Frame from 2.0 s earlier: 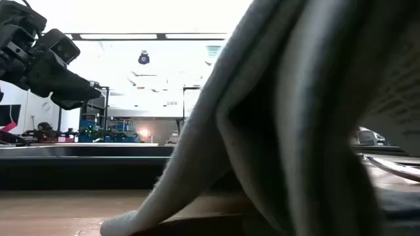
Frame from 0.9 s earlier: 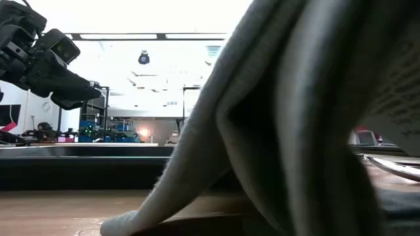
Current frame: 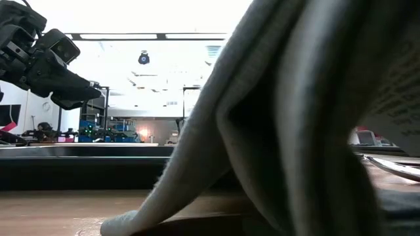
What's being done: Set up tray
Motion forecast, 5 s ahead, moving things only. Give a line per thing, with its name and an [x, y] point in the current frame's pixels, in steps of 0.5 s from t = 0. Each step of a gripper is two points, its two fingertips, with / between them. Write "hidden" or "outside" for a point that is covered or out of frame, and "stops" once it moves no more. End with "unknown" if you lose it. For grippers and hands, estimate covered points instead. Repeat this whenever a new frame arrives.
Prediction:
robot's right gripper: [300, 100]/[301, 100] [300, 100]/[301, 100] [300, 100]/[301, 100] [300, 100]/[301, 100] [300, 98]/[301, 99] [300, 93]/[301, 93] [306, 63]/[306, 65] [320, 39]/[320, 40] [324, 43]/[324, 44] [303, 58]/[303, 58] [301, 69]/[301, 70]

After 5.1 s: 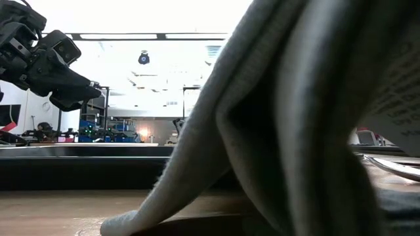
robot's left gripper: [98, 95]/[93, 89] [98, 95]/[93, 89] [98, 95]/[93, 89] [98, 95]/[93, 89] [98, 95]/[93, 89] [98, 95]/[93, 89] [98, 95]/[93, 89] [98, 95]/[93, 89] [105, 96]/[102, 91] [115, 57]/[111, 52] [134, 45]/[132, 43]
robot's right gripper: [300, 72]/[300, 72] [295, 90]/[295, 90] [290, 109]/[290, 109] [295, 127]/[293, 126] [294, 137]/[292, 136] [294, 142]/[293, 140] [291, 140]/[290, 140] [292, 139]/[292, 139] [283, 115]/[283, 115] [266, 88]/[266, 88] [245, 84]/[245, 84]

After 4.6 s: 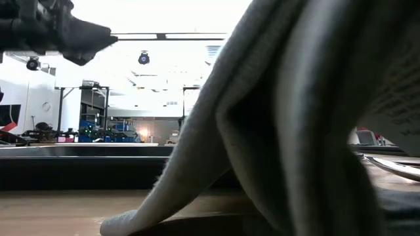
orange mug: hidden hidden hidden [224, 64] [216, 65] [212, 64] [212, 64] [211, 68] [204, 79] [188, 89] [163, 91]
robot's left gripper: [117, 41]/[114, 36] [145, 51]/[144, 51] [170, 59]/[170, 60] [189, 55]/[193, 55] [196, 47]/[201, 46] [198, 43]/[202, 41] [201, 41]/[202, 40] [201, 42]/[202, 41] [195, 54]/[195, 53] [176, 60]/[177, 60] [148, 60]/[150, 60]
robot's right gripper: [261, 81]/[261, 81] [240, 81]/[240, 81] [230, 83]/[230, 83] [225, 79]/[225, 79] [222, 78]/[222, 78] [219, 73]/[219, 73] [218, 72]/[218, 72] [218, 73]/[218, 73] [217, 62]/[217, 62] [230, 53]/[229, 53] [231, 55]/[231, 53]

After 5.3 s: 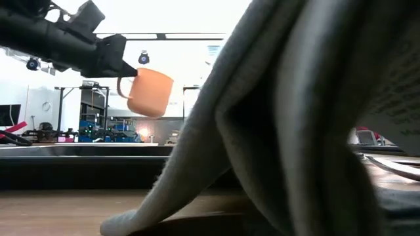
orange mug: [148, 92] [136, 92] [137, 113] [141, 131] [152, 131] stops
robot's left gripper: [130, 71]/[132, 70] [117, 72]/[118, 72] [117, 88]/[119, 88] [116, 114]/[118, 114] [116, 124]/[118, 125] [116, 121]/[119, 121] [120, 80]/[124, 76] [110, 24]/[115, 18] [99, 5]/outside stops
robot's right gripper: [237, 55]/[235, 54] [261, 57]/[258, 57] [263, 61]/[261, 61] [261, 59]/[259, 60] [256, 64]/[254, 64] [255, 65]/[253, 66] [255, 66]/[253, 66] [231, 96]/[231, 96] [195, 112]/[196, 112] [190, 123]/[190, 124] [178, 128]/[178, 128]

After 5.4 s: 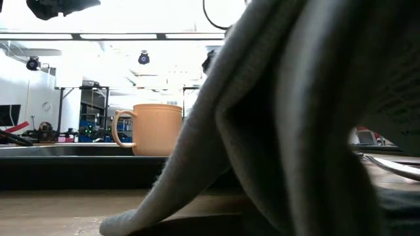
orange mug: [154, 131] [128, 131] [102, 130] [101, 130] [101, 130] [100, 130] [78, 132] [72, 132] stops
robot's right gripper: [174, 135]/[175, 136] [142, 153]/[144, 154] [124, 132]/[126, 133] [131, 147]/[132, 147] [123, 136]/[125, 136] [117, 125]/[119, 126] [89, 142]/[91, 143] [79, 152]/[82, 152] [85, 155]/[88, 155] [100, 132]/[101, 132] [117, 137]/[118, 137]

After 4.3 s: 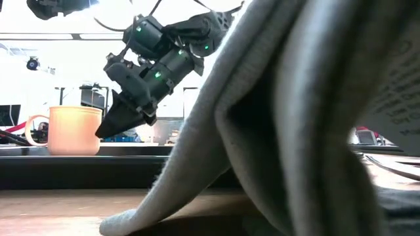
robot's left gripper: [99, 3]/outside [99, 3]/outside [99, 3]/outside [98, 1]/outside [98, 1]/outside [98, 4]/outside [99, 10]/[105, 5] [107, 19]/[115, 17] [112, 34]/[119, 34] [125, 47]/[131, 46] [141, 76]/[148, 75]
robot's right gripper: [94, 139]/[95, 139] [111, 136]/[111, 135] [125, 136]/[125, 135] [132, 125]/[133, 124] [140, 120]/[140, 119] [152, 91]/[152, 91] [188, 75]/[187, 75] [223, 86]/[220, 88] [232, 87]/[229, 88] [248, 86]/[244, 87] [249, 85]/[245, 86]

